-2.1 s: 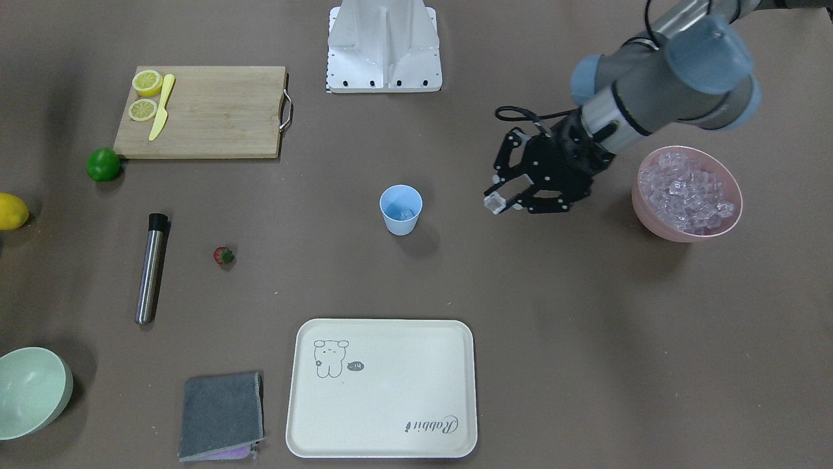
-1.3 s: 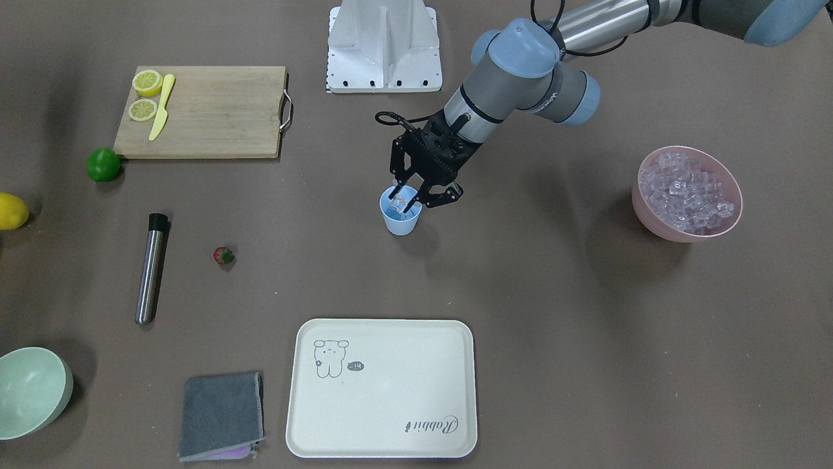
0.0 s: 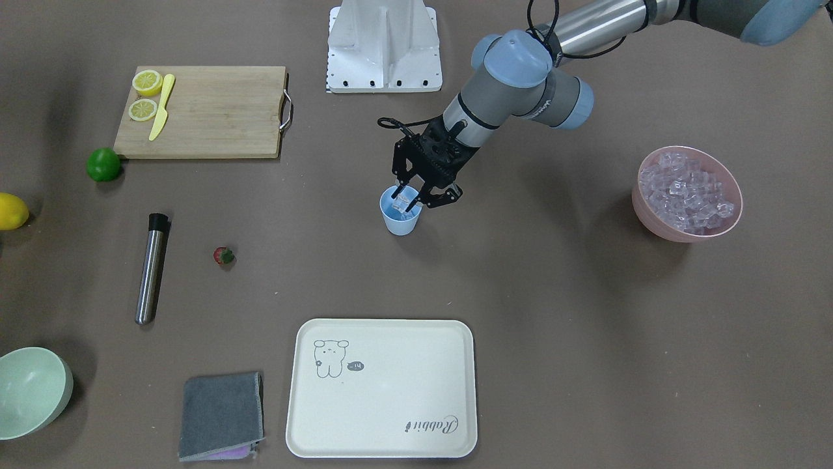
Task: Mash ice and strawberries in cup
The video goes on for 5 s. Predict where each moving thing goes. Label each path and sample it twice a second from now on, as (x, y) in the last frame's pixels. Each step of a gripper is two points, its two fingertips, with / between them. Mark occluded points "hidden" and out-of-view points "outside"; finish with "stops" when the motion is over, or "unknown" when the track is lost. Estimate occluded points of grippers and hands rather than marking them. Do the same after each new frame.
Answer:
robot's left gripper: (408, 209)/(397, 198) (425, 213)/(392, 180) (458, 221)/(422, 186) (562, 249)/(521, 214) (696, 259)/(648, 223) (793, 238)/(743, 201) outside/(790, 186) outside/(821, 176) outside/(823, 176) outside outside
robot's right gripper: outside outside outside outside (41, 182)/outside (119, 197)/(63, 210) (172, 196)/(119, 207) (220, 198)/(169, 207) (227, 211)/(176, 218) (230, 230)/(180, 236) (239, 241)/(189, 247)

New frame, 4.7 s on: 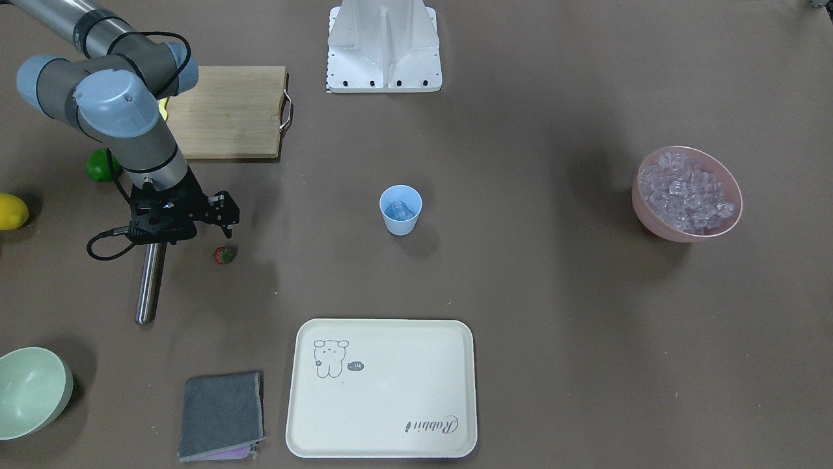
robot's right gripper: (230, 238)/(180, 244) (245, 242)/(194, 246) (251, 248)/(203, 253) (250, 257)/(202, 262) (249, 261)/(205, 265) (248, 261)/(209, 265) (235, 265)/(220, 266) (232, 266)/(221, 268) (226, 268)/(214, 269) (239, 268)/(228, 269) (285, 250)/(274, 253)

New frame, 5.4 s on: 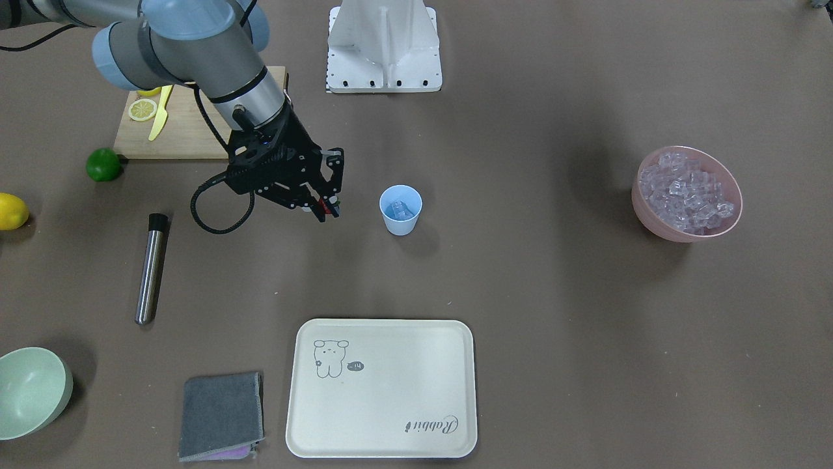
red strawberry: (324, 205) (349, 189) (375, 174) (395, 165) (399, 181) (404, 197) (405, 208) (404, 212) stops
robot's right gripper: (335, 218)/(325, 221) (377, 191)/(367, 196) (399, 176)/(390, 180) (406, 175)/(397, 179) (408, 190)/(398, 194) (415, 205)/(406, 209) (417, 222)/(406, 226) (425, 202)/(389, 220) (370, 193)/(322, 216) (302, 198)/(251, 216) (274, 193)/(223, 207)

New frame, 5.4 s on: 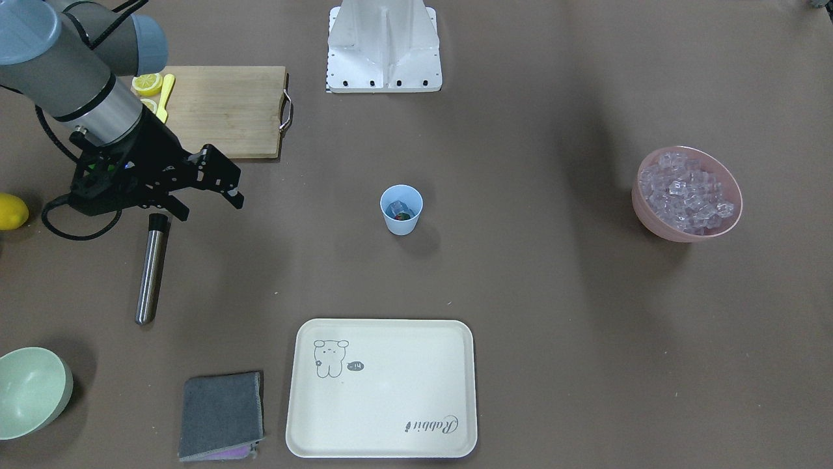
robot's right gripper: (242, 206)/(191, 217) (147, 239)/(87, 246) (111, 263)/(50, 271) (111, 268)/(50, 276) (116, 286)/(56, 293) (128, 292)/(69, 294) (156, 291)/(101, 293) (167, 295)/(115, 298) (164, 296)/(114, 298) stops

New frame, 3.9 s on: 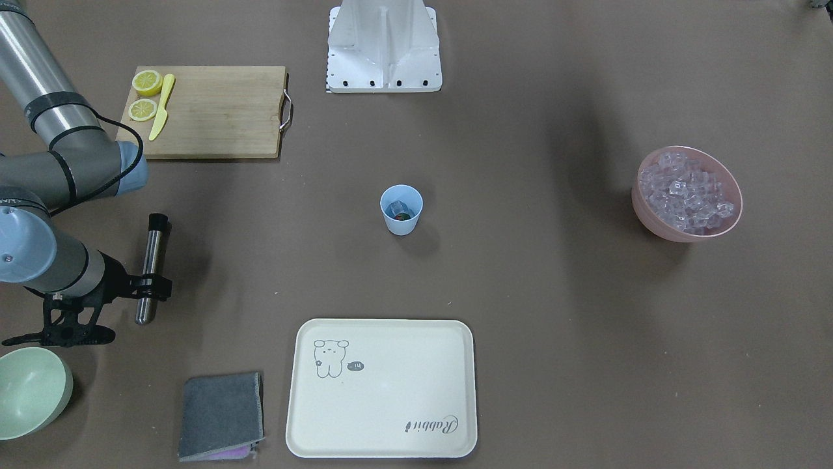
steel muddler with black tip: (152, 268) (152, 268) (152, 268) (152, 268) (152, 268) (149, 272) (145, 277) (149, 275) (171, 259) (194, 244) (255, 221)
robot's right gripper: (164, 296)/(113, 298) (161, 297)/(119, 298) (161, 298)/(119, 299) (162, 299)/(118, 298) (166, 298)/(126, 296) (167, 296)/(131, 295) (153, 301)/(138, 301) (144, 313)/(127, 313) (168, 297)/(150, 301) (203, 260)/(183, 269) (258, 232)/(238, 245)

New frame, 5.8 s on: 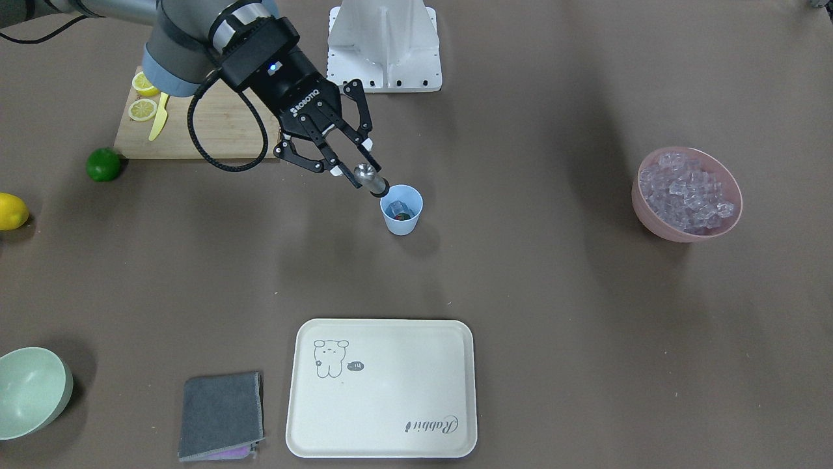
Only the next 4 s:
steel muddler with black tip: (372, 181) (388, 177) (400, 176) (404, 179) (409, 183) (409, 188) (409, 193) (410, 190) (412, 180)
robot's right gripper: (378, 177)/(362, 191) (404, 161)/(388, 173) (415, 169)/(398, 180) (421, 174)/(404, 183) (423, 175)/(407, 183) (423, 180)/(408, 188) (423, 188)/(408, 196) (425, 186)/(410, 194) (427, 171)/(412, 181)

